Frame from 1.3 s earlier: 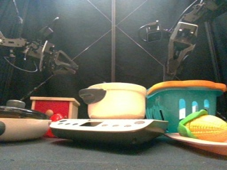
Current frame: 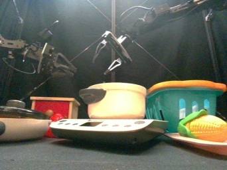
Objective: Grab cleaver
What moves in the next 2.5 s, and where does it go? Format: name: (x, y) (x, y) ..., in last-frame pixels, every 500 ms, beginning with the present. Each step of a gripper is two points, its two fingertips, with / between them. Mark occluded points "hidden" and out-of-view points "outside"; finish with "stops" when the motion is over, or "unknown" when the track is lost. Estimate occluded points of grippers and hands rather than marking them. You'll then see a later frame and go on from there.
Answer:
right gripper: (93, 62)/(105, 74) (97, 75)/(109, 81) (95, 78)/(108, 83) (94, 83)/(105, 87) (100, 88)/(104, 89) (102, 89)/(105, 90)

